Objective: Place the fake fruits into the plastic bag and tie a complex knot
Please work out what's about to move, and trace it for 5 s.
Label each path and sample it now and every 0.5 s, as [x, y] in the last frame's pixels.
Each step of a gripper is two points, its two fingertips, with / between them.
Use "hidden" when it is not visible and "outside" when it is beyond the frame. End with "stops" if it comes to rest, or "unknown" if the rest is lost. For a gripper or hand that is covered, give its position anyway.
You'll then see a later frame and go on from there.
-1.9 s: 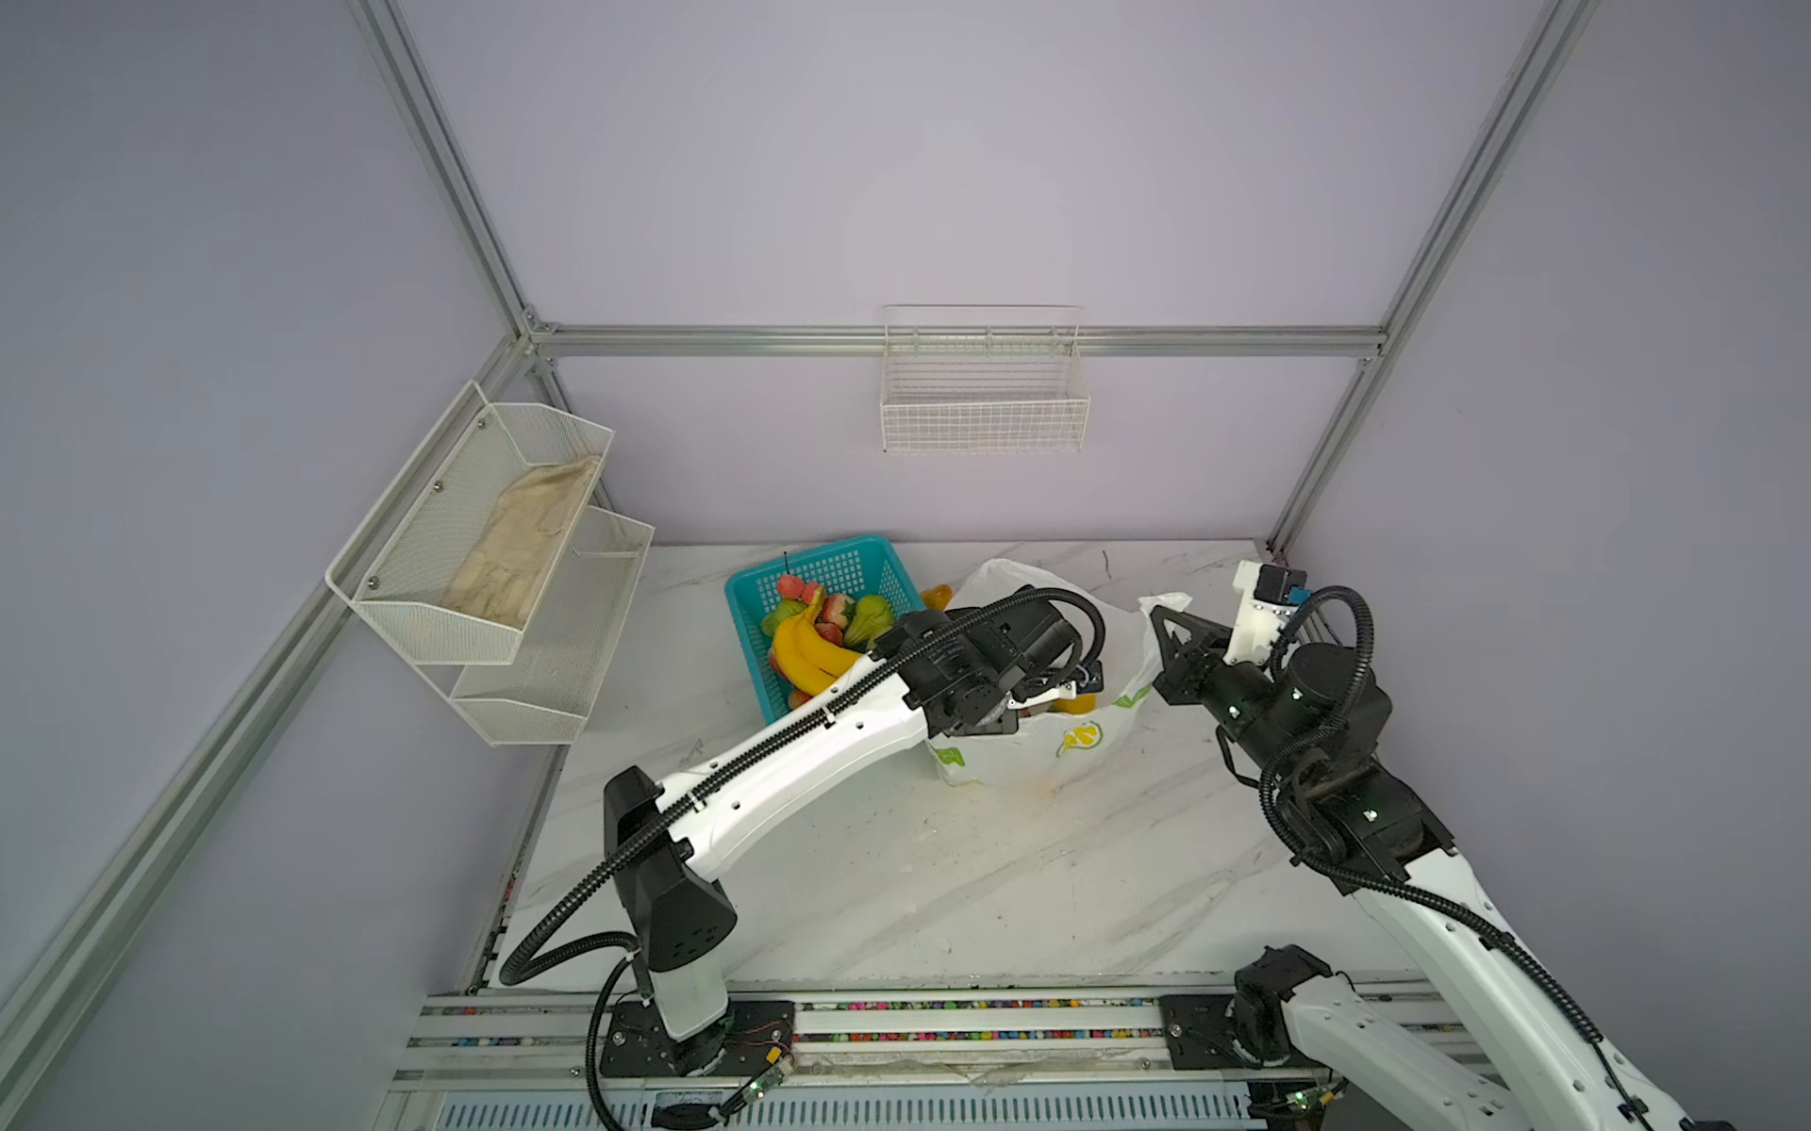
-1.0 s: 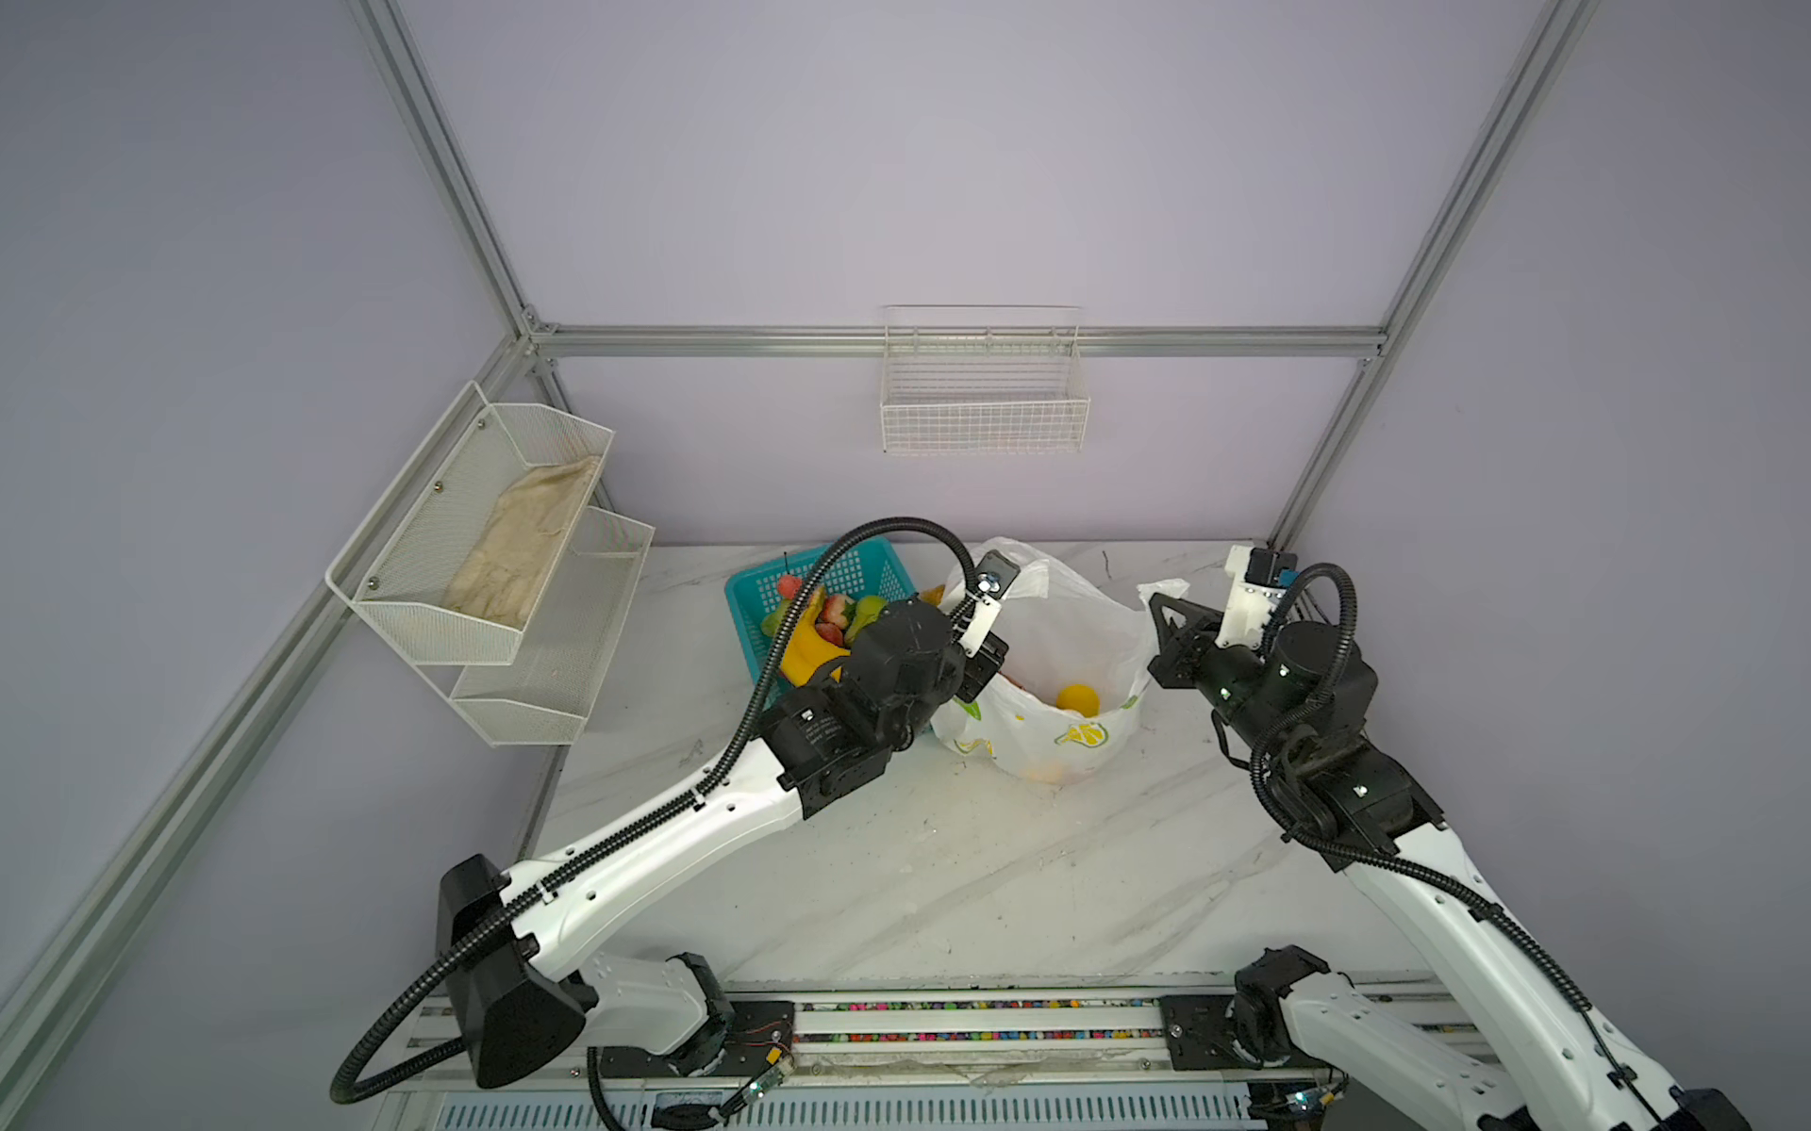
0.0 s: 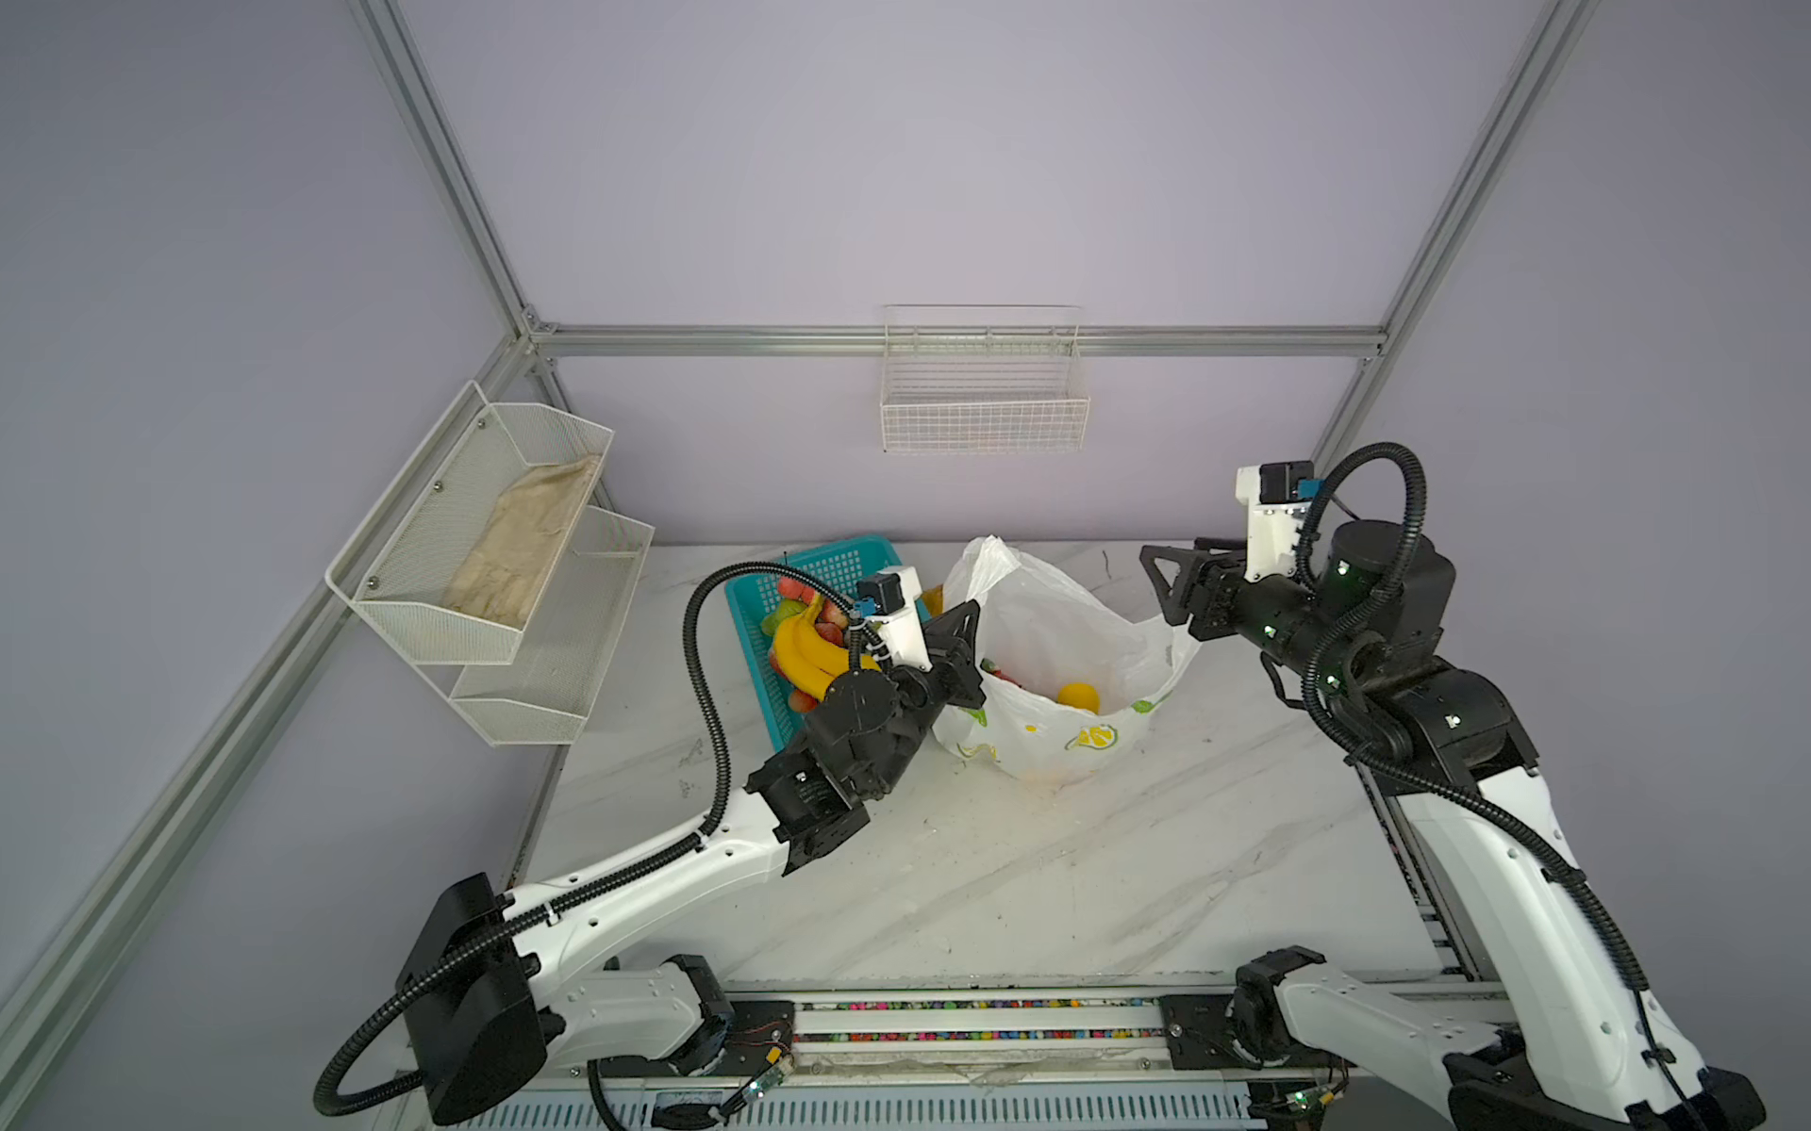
white plastic bag with lemon print: [1053, 670] [1053, 670] [1053, 670] [1058, 670] [1067, 681] [1081, 696] [1079, 700] [1077, 713] [1071, 722] stops
round yellow-orange fake fruit: [1075, 701] [1075, 701] [1077, 703] [1078, 704] [1081, 707] [1081, 713] [1083, 710] [1087, 729] [1087, 746] [1084, 749] hidden
robot's left gripper: [975, 604]/[977, 604] [978, 607]/[979, 607] [981, 611]/[983, 612] [948, 612]/[1001, 646] [922, 572]/[977, 641] [1001, 552]/[1035, 638] [1035, 612]/[1039, 624] [1015, 593]/[1016, 594] [1060, 597]/[1061, 597] [1055, 593]/[1057, 594] [1046, 582]/[1048, 582]
robot's right gripper: [1143, 552]/[1193, 545] [979, 585]/[1009, 553] [986, 555]/[987, 554] [1031, 540]/[1032, 539] [1014, 570]/[1015, 569] [1030, 590]/[1031, 588] [1028, 583]/[1029, 582] [1070, 597]/[1100, 573] [1086, 587]/[1131, 568] [1077, 655]/[1129, 638] [1076, 686]/[1107, 677]

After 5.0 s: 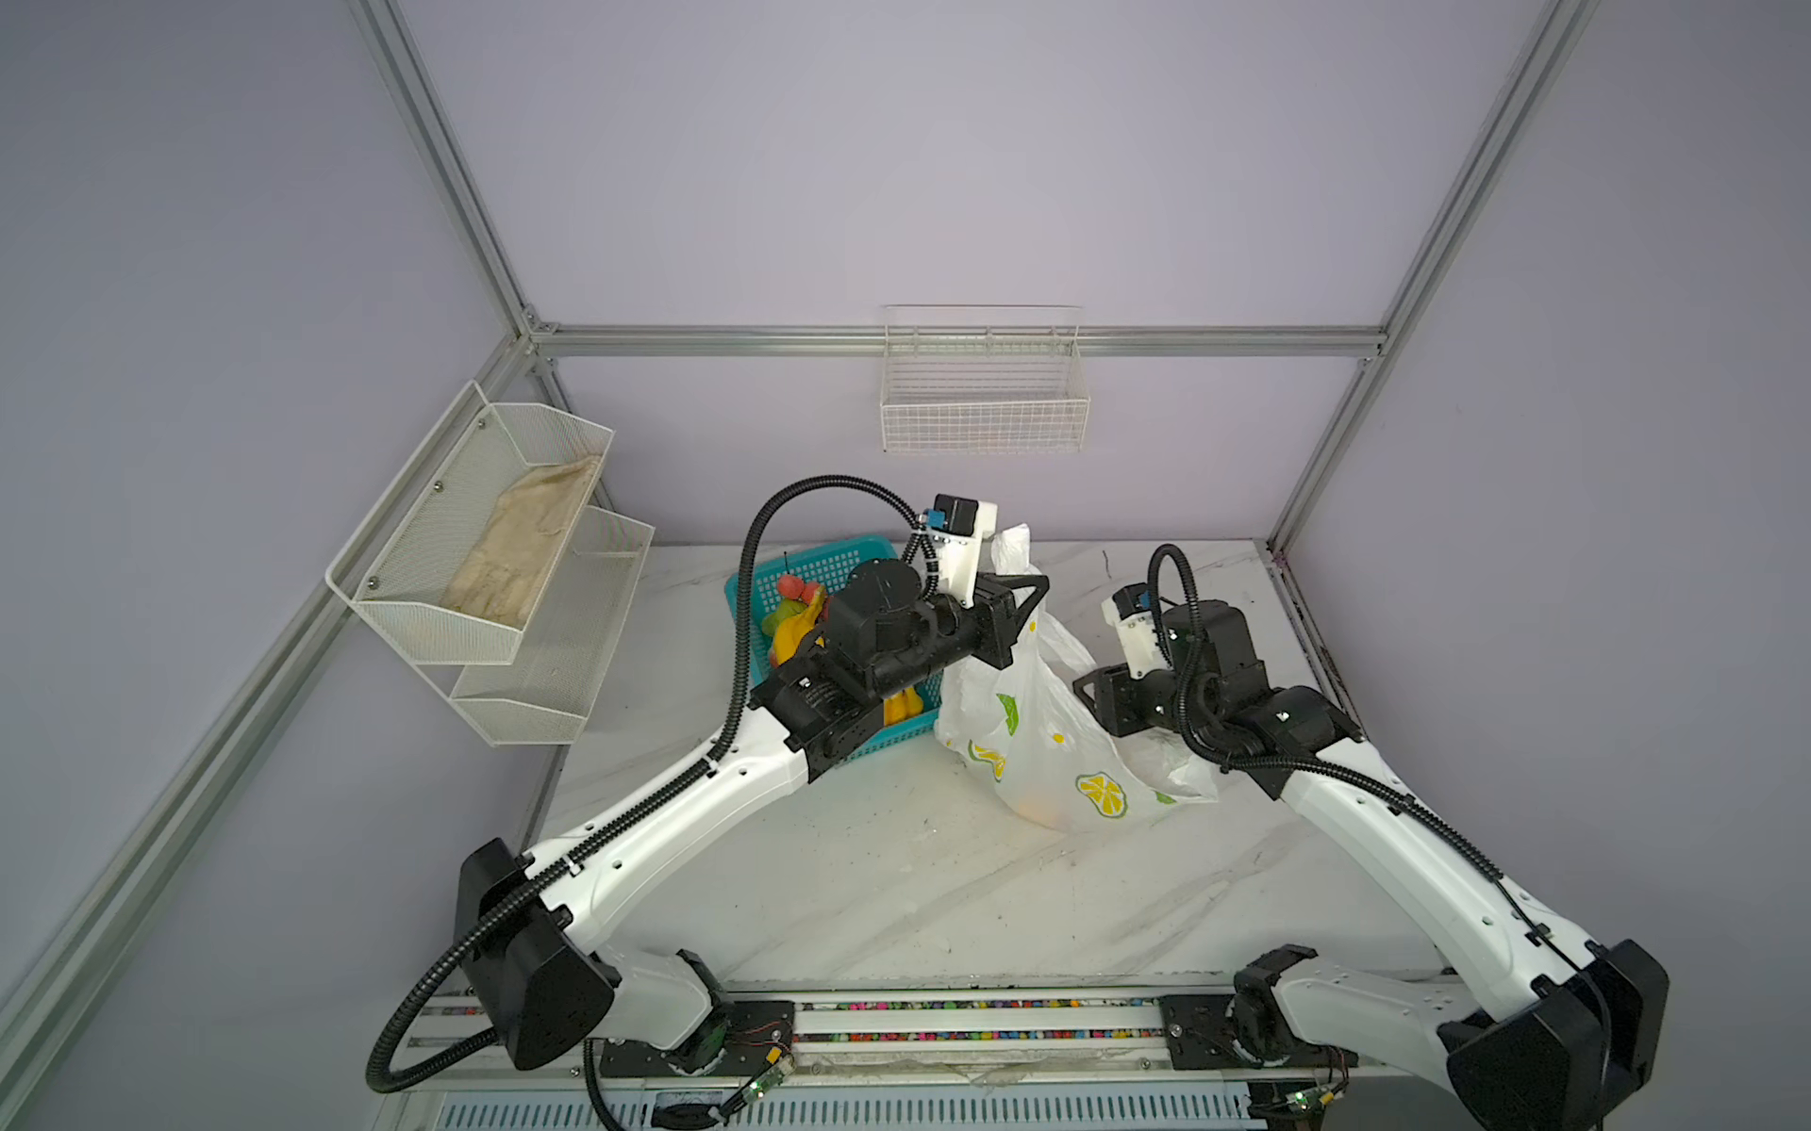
white plastic bag with lemon print: [1064, 721] [1064, 707] [1065, 697] [1066, 688] [1065, 684] [1062, 686] [1060, 687] [1057, 689] [1054, 691] stops
robot's left gripper: [1046, 582]/[1048, 582] [1056, 594]/[1057, 595] [1020, 583]/[1021, 583] [1016, 579]/[1018, 580] [1012, 578]/[1014, 579] [1012, 581]/[1014, 581] [1013, 587]/[1014, 587] [1015, 590]/[1016, 590] [1015, 590]/[1016, 590] [1013, 588]/[1017, 588] [990, 576]/[1020, 585]
robot's right gripper: [1076, 686]/[1107, 677] [1110, 617]/[1112, 617] [1073, 595]/[1094, 591] [1067, 529]/[1125, 519] [1055, 555]/[1107, 528] [1025, 660]/[1066, 615] [990, 661]/[1044, 603] [980, 661]/[1028, 594] [969, 667]/[1009, 610] [983, 646]/[1001, 627] [994, 663]/[997, 659]

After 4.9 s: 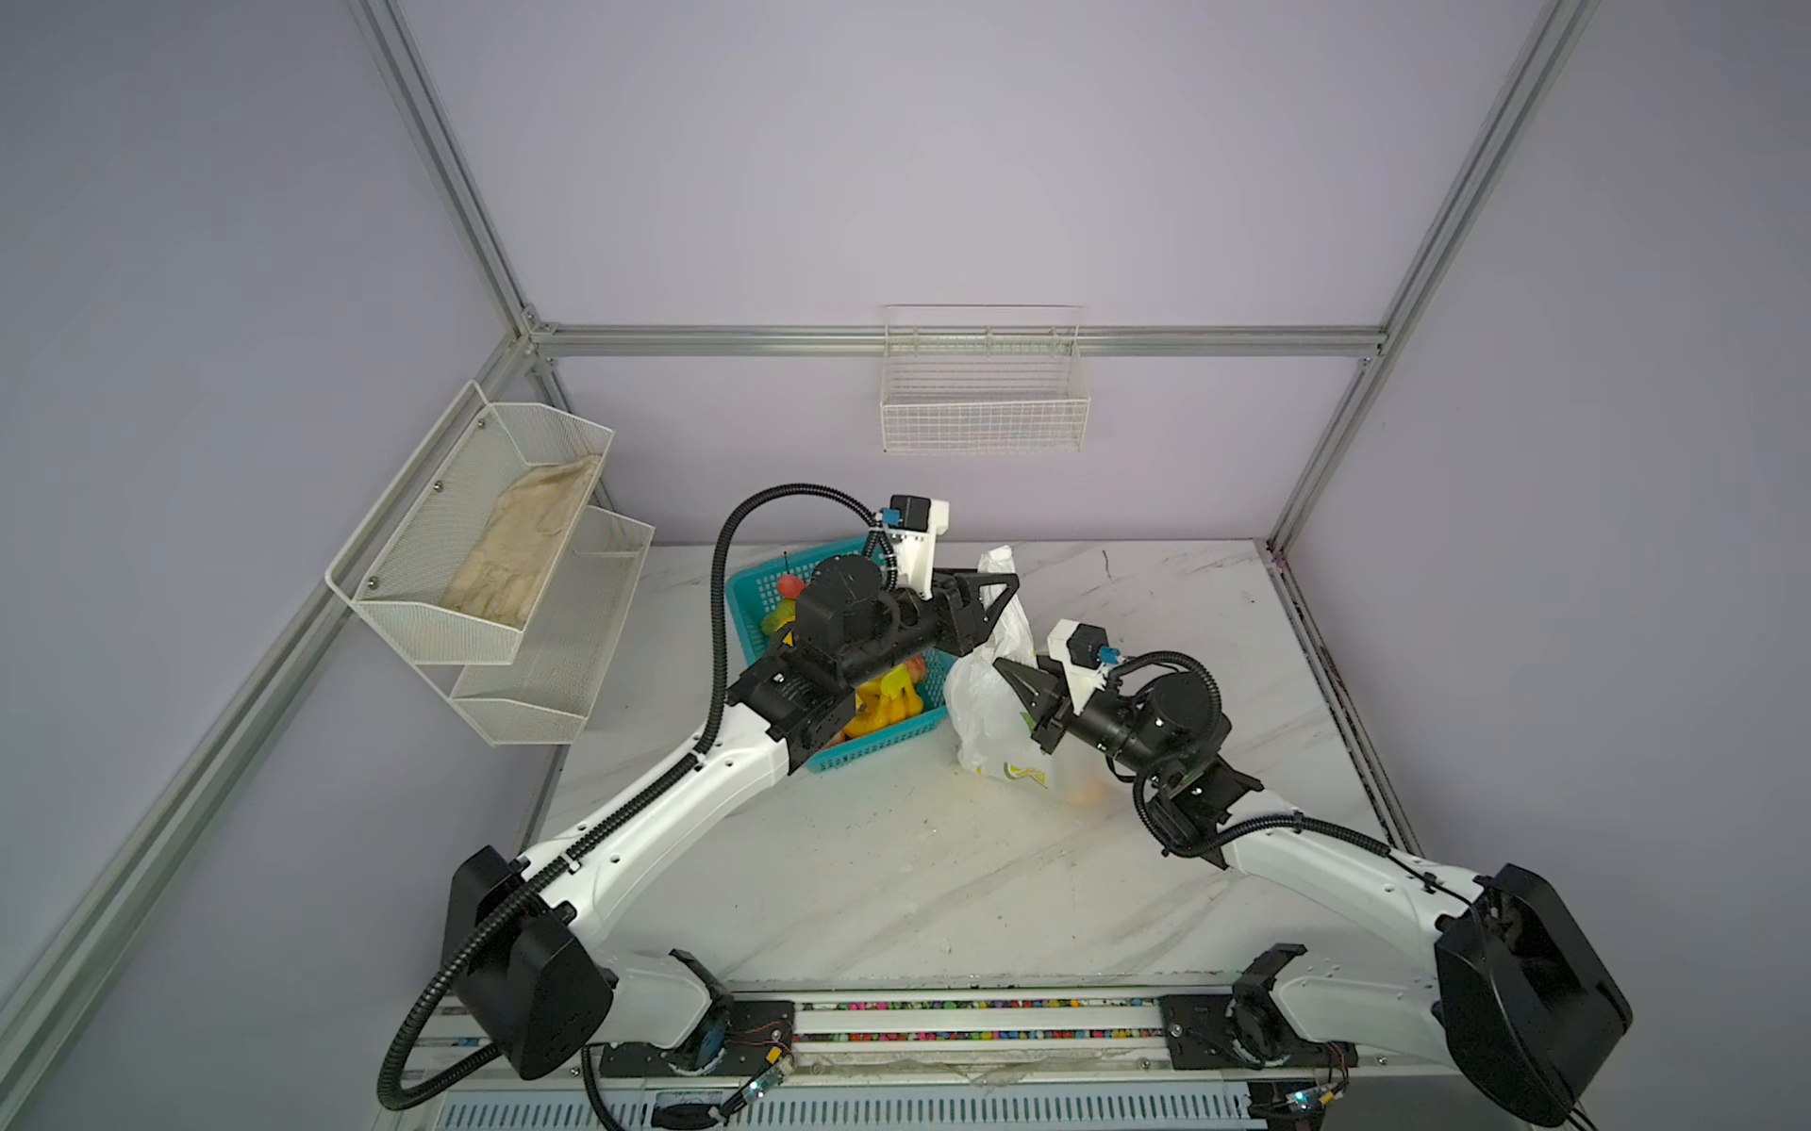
robot's left gripper: [992, 576]/[1018, 582] [1013, 579]/[1027, 586] [1025, 575]/[1026, 576] [1024, 567]/[1025, 568] [1021, 562]/[1022, 563] [1020, 562]/[1021, 562] [1015, 566]/[1016, 566] [1007, 560]/[1008, 560] [999, 557]/[1000, 557] [985, 558]/[987, 558] [982, 559]/[984, 559]
robot's right gripper: [994, 662]/[998, 657] [991, 672]/[994, 667] [979, 687]/[1011, 646] [969, 662]/[1020, 618] [954, 635]/[1013, 608] [980, 623]/[1011, 614] [981, 657]/[996, 650] [952, 672]/[1014, 634] [960, 630]/[1027, 576] [1075, 637]/[1156, 596] [1121, 694]/[1202, 676]

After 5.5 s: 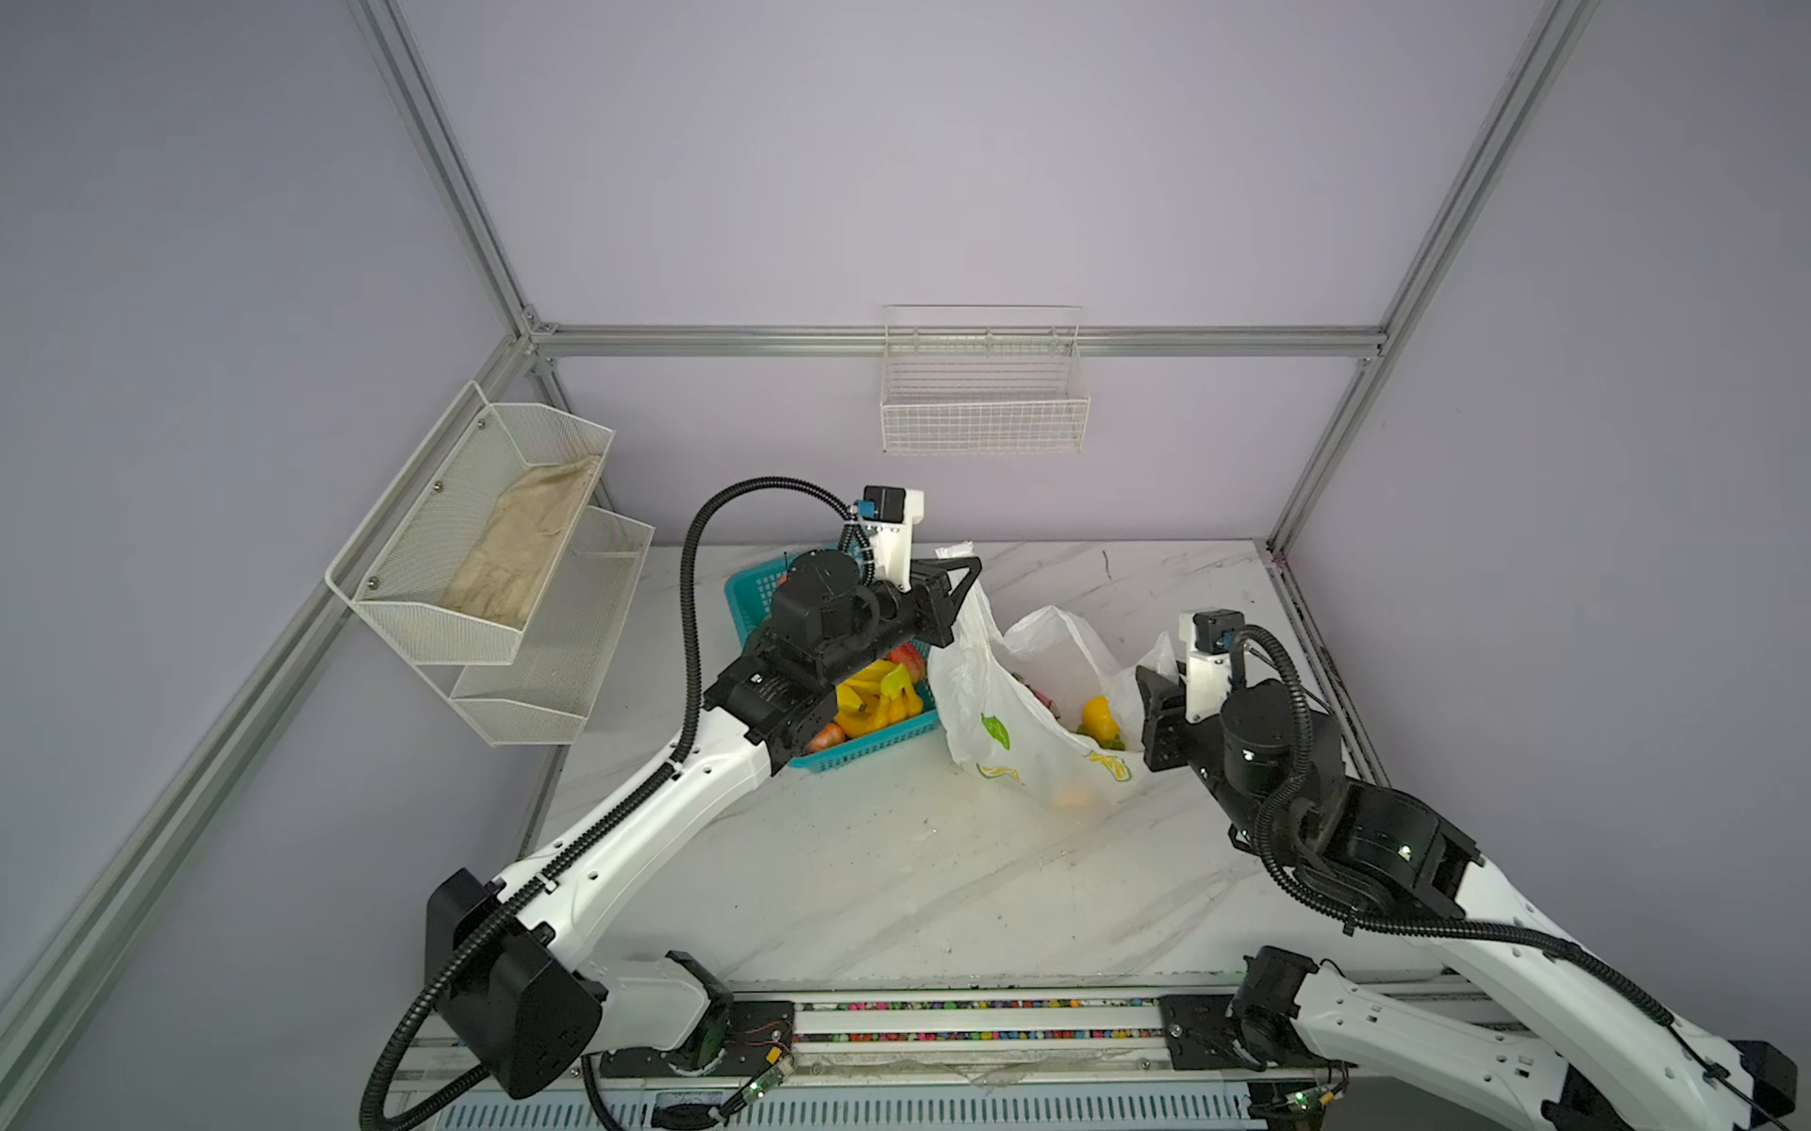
white plastic bag with lemon print: [1050, 704] [1044, 690] [1049, 682] [1053, 676] [1053, 680] [1050, 681] [1048, 677] [1047, 677] [1047, 678] [1041, 675] [1033, 670]
robot's left gripper: [977, 563]/[979, 563] [932, 570]/[957, 576] [868, 591]/[914, 611] [1064, 722]/[1085, 766] [1095, 632]/[1133, 687] [1100, 593]/[1144, 658] [1113, 591]/[1140, 631] [1127, 594]/[1136, 606] [1124, 596]/[1125, 598] stops
robot's right gripper: [1140, 669]/[1169, 664] [1132, 587]/[1135, 587] [1114, 556]/[1116, 556] [1124, 560]/[1126, 560] [1131, 574]/[1133, 574] [1127, 578]/[1129, 578] [1126, 579]/[1128, 579] [1119, 579]/[1131, 579] [1127, 577]/[1170, 579] [1135, 636]/[1184, 631] [1104, 635]/[1153, 618]

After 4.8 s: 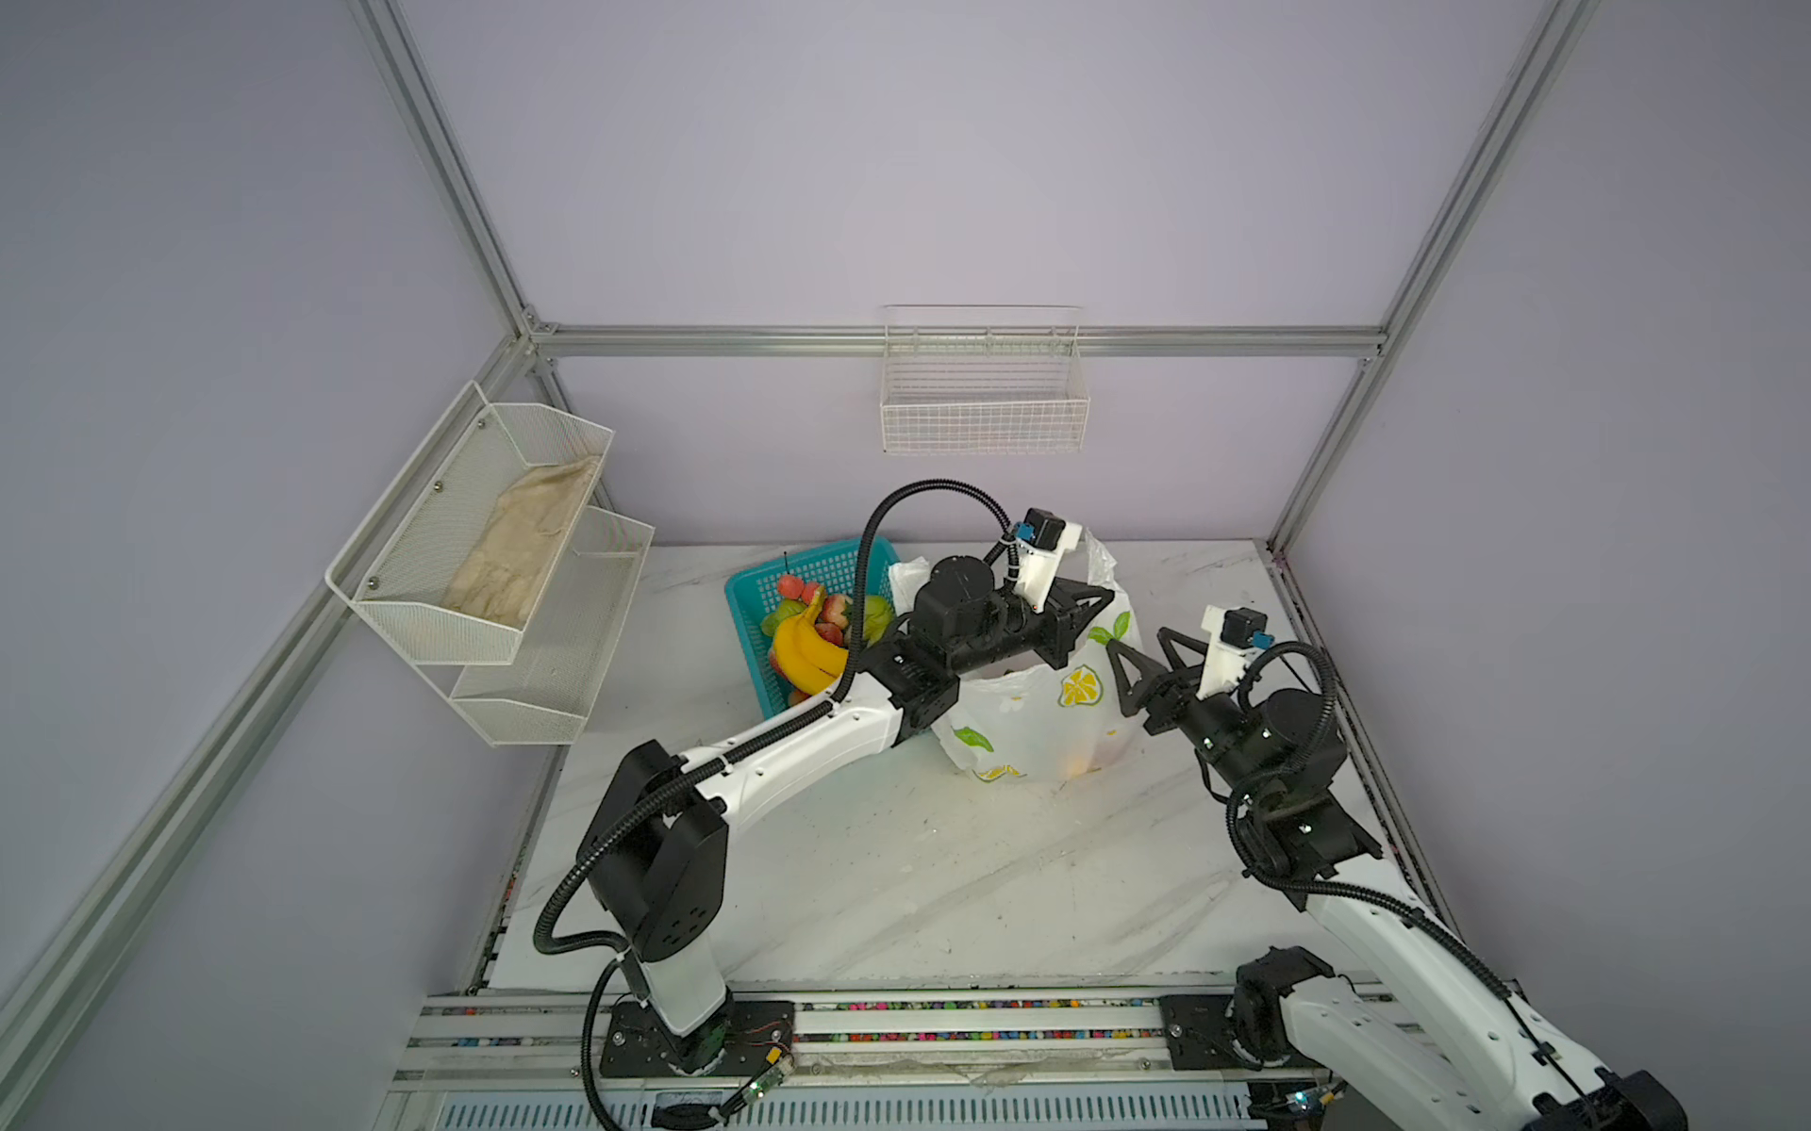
robot's right gripper: [1112, 643]/[1160, 632] [1085, 625]/[1135, 606] [1064, 619]/[1107, 602] [1091, 612]/[1093, 611] [1092, 622]/[1094, 621] [1089, 626]/[1091, 625] [1088, 627]/[1090, 627] [1078, 640]/[1118, 628] [1065, 602]/[1121, 591] [1089, 626]/[1130, 628] [1076, 642]/[1135, 618]

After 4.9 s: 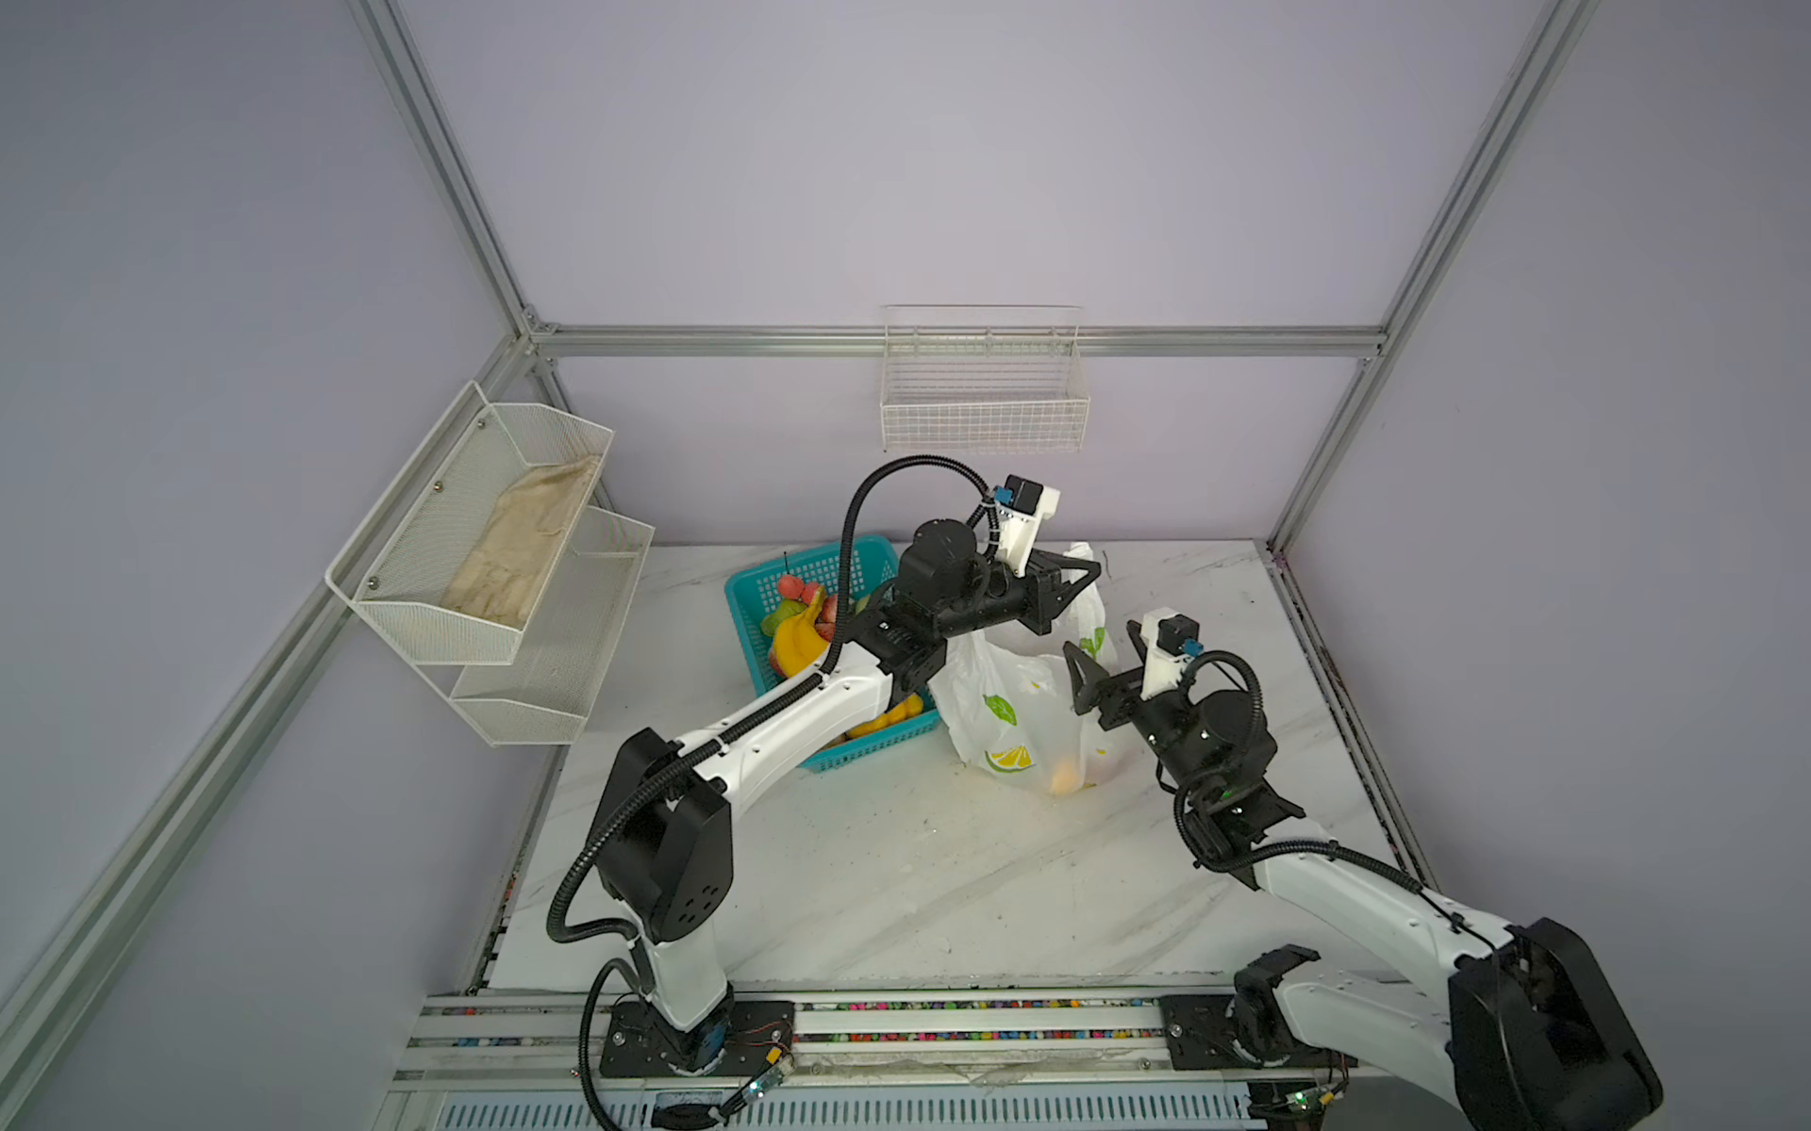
robot's left gripper: [1098, 568]/[1099, 568] [1092, 566]/[1093, 567] [1091, 569]/[1092, 569] [1074, 573]/[1098, 589] [1038, 561]/[1073, 623] [930, 569]/[978, 633] [971, 587]/[1004, 655] [1002, 583]/[1023, 651] [1011, 591]/[1025, 653] [1032, 601]/[1041, 637] [1022, 601]/[1026, 611]
robot's right gripper: [1068, 645]/[1128, 625] [1071, 623]/[1103, 588] [1057, 617]/[1059, 608] [1068, 608]/[1069, 607] [1079, 606]/[1080, 606] stops

